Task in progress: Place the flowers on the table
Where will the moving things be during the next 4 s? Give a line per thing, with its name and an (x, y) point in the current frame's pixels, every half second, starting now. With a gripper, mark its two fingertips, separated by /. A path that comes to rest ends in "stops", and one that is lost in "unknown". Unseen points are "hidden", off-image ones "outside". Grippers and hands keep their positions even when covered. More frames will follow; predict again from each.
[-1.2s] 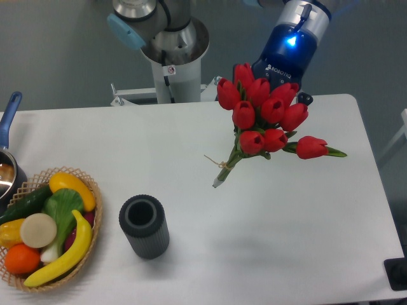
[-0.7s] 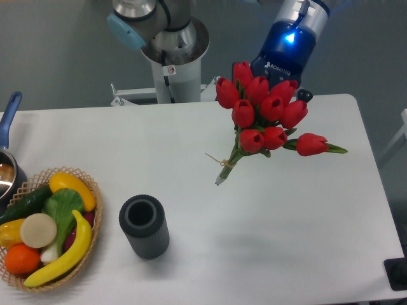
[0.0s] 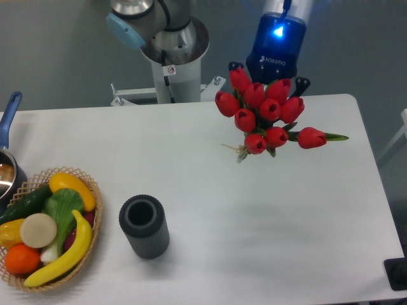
red tulip bouquet: (266, 116) (252, 127) (240, 135) (239, 146) (239, 166) (235, 181) (229, 189) (225, 191) (225, 191)
gripper: (266, 129)/(245, 124) (261, 133)/(242, 129) (250, 132)/(233, 128) (256, 131)/(241, 125) (258, 156)/(245, 148) (255, 168)/(243, 160) (252, 178)/(239, 168) (256, 182)/(236, 167) (268, 170)/(234, 152)

